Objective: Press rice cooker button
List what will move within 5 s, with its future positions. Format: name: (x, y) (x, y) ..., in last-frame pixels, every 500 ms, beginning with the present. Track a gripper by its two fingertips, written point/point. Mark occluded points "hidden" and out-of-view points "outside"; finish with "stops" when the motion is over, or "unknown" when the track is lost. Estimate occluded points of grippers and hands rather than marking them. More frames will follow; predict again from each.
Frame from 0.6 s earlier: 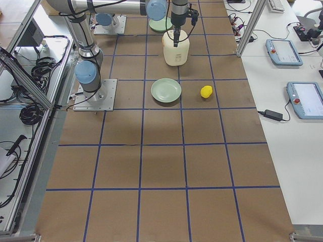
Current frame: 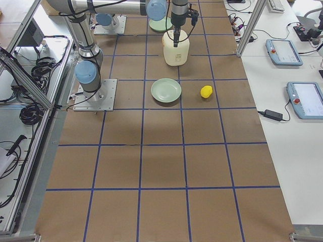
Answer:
black robot gripper: (175, 47)/(177, 47) (175, 44)/(177, 44) (175, 41)/(177, 41) (173, 39)/(176, 39) (171, 37)/(174, 37) (173, 38)/(176, 37) (176, 40)/(179, 39) (178, 40)/(181, 40) (180, 41)/(183, 41) stops

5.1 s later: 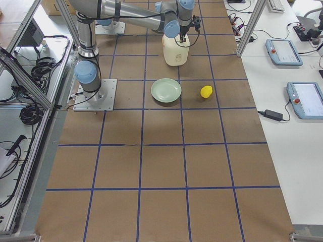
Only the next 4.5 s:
cream rice cooker lid: (176, 38) (176, 36) (176, 35) (175, 31) (174, 22) stops
black robot gripper: (181, 43)/(184, 42) (180, 40)/(182, 39) (178, 37)/(181, 36) (177, 35)/(179, 34) (178, 36)/(180, 36) (173, 38)/(175, 38) (169, 40)/(171, 40) (170, 40)/(172, 40) (172, 40)/(174, 40) (173, 40)/(175, 40)

